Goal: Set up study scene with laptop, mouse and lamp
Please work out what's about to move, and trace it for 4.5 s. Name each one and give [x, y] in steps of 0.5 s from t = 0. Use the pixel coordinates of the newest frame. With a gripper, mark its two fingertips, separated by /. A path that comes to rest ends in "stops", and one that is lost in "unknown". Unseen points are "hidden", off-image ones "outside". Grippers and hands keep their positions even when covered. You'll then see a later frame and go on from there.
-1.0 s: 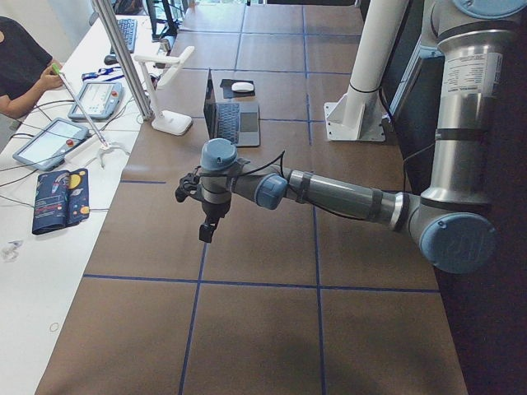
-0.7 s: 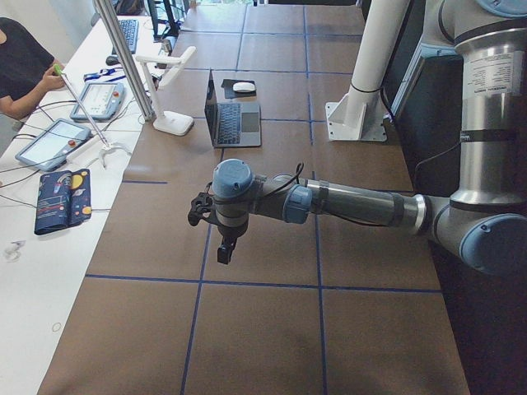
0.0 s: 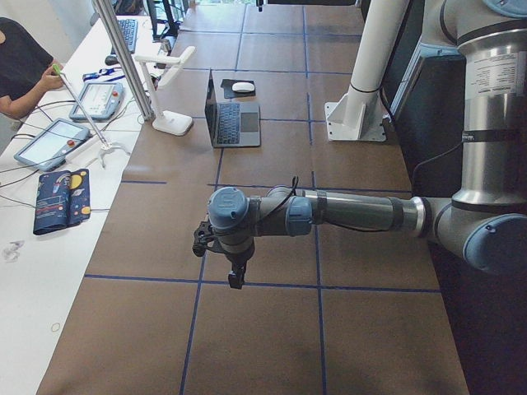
robot's left gripper: [242, 282]/[248, 253] [245, 289]/[251, 259] [247, 291]/[253, 261] [245, 288]/[251, 258] [245, 290]/[249, 259] [249, 295]/[251, 263] [248, 295]/[251, 263] [246, 294]/[250, 262] [245, 291]/[249, 260] [243, 290]/[247, 259]
robot's right gripper: [261, 12]/[258, 7] [266, 8]/[263, 3] outside outside outside stops

